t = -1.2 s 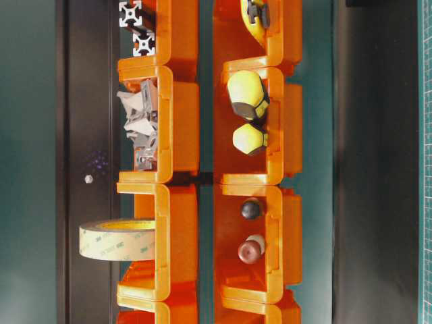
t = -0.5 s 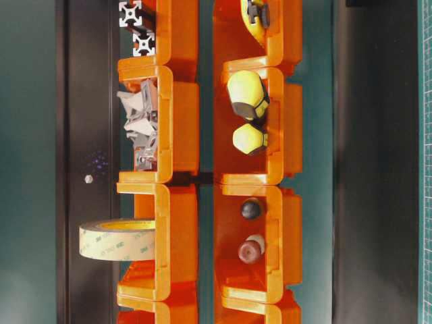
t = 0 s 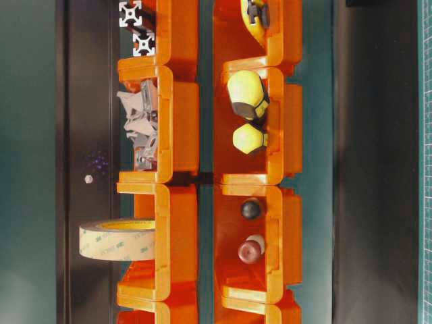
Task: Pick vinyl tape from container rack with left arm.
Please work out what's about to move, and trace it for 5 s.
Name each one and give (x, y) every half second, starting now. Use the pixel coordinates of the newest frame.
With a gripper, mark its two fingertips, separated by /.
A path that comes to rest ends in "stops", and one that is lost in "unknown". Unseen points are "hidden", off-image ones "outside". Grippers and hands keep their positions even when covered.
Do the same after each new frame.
red vinyl tape roll: hidden hidden hidden hidden hidden hidden hidden (110, 231) (388, 253) (403, 247) hidden
black robot gripper: outside outside outside outside outside outside outside (92, 238)/(119, 263) (381, 260)/(414, 282) (399, 253)/(430, 276) (390, 237)/(431, 289)

